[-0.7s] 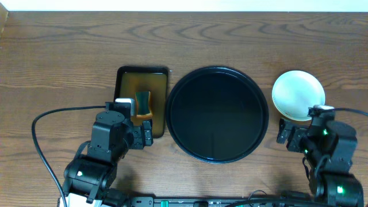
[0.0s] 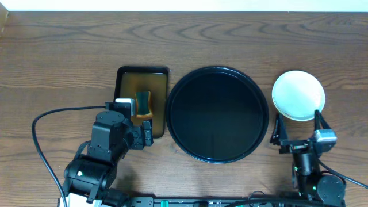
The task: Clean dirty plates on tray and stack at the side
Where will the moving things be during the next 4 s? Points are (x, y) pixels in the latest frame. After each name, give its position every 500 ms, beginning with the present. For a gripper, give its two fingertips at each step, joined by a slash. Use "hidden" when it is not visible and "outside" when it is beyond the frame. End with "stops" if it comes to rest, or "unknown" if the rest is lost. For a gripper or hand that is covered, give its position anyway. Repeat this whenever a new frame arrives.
left gripper: (106, 121)/(146, 123) (106, 121)/(146, 123) (106, 121)/(146, 123) (104, 121)/(145, 123) (97, 120)/(137, 119) (97, 118)/(131, 116) (100, 116)/(130, 116) stops
right gripper: (278, 113)/(317, 110) (270, 118)/(305, 113) (267, 120)/(300, 114) stops

